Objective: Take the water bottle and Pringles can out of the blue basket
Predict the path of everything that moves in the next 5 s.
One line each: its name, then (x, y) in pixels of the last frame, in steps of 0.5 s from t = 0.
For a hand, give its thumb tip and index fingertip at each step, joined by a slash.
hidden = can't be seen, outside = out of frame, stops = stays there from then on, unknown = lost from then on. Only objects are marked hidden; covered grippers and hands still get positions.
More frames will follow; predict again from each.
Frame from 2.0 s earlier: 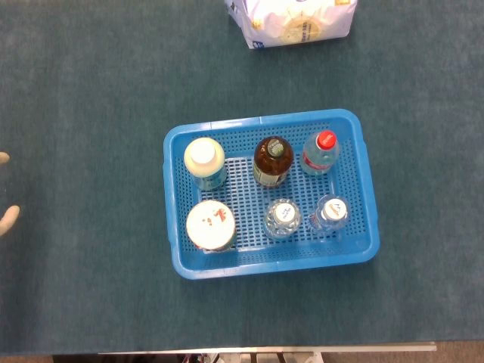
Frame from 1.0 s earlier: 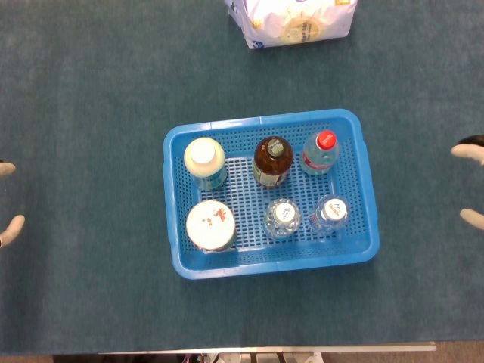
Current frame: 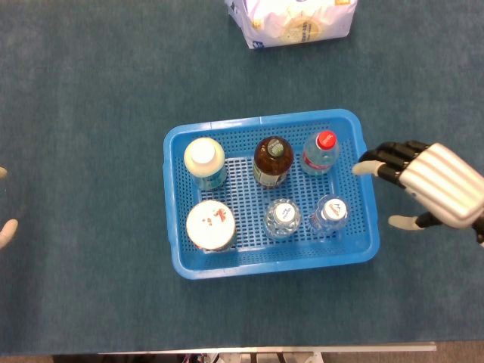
clear Evian water bottle with pink label: (329, 214) (329, 214) (329, 214) (329, 215) (335, 222) (335, 212) (349, 187) (400, 184) (427, 210) (442, 228) (440, 231)
left robot hand: (14, 222)/(5, 172) (9, 223)/(0, 175) (8, 225)/(0, 176) (6, 226)/(0, 178) (5, 229)/(0, 181) (6, 229)/(0, 180) (9, 226)/(1, 178) (18, 222)/(9, 174) (25, 222)/(17, 175) (29, 223)/(21, 175) (38, 222)/(32, 176)
right robot hand: (390, 220)/(354, 170) (366, 225)/(324, 181) (352, 229)/(306, 189) (346, 235)/(301, 197) (346, 240)/(321, 211) (347, 228)/(326, 198) (361, 209)/(345, 173) (409, 209)/(399, 170) (436, 232)/(430, 194) (449, 246)/(441, 204) (455, 235)/(435, 167)

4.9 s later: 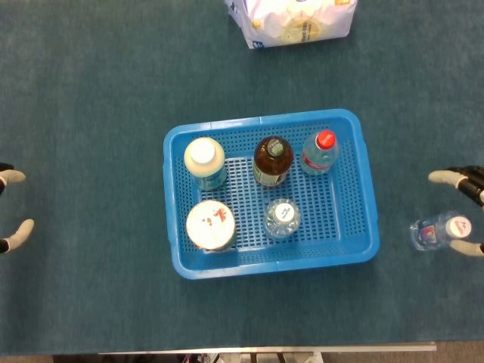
left robot hand: (31, 222)/(24, 177) (67, 222)/(65, 173) (104, 247)/(116, 176) (139, 258)/(164, 189) (173, 254)/(209, 193) (188, 254)/(229, 198) (194, 250)/(238, 203) (199, 249)/(241, 210) (197, 247)/(238, 209) (199, 250)/(238, 213) (202, 251)/(238, 211)
right robot hand: (451, 244)/(430, 177) (468, 200)/(454, 128) (480, 181)/(472, 105) (482, 180)/(479, 104) outside outside outside outside outside outside outside

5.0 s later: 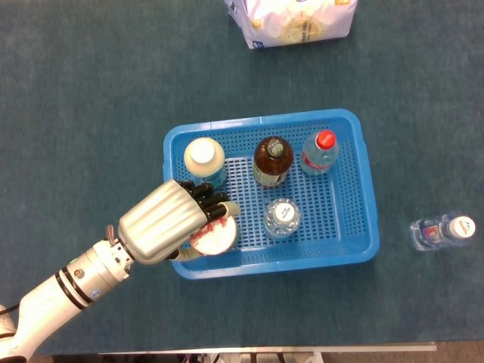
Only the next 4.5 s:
green Pringles can: (214, 231) (188, 210) (157, 194) (126, 190) (85, 197) (88, 201) (96, 188) (91, 179) (87, 178) (85, 185)
left robot hand: (202, 251)/(238, 211) (169, 231)/(206, 188) (132, 216)/(158, 169) (104, 217)/(130, 166) (70, 222)/(88, 169) (80, 219)/(104, 176) (88, 209)/(119, 149) (74, 195)/(98, 135) (55, 182)/(66, 132) (40, 177)/(36, 138)

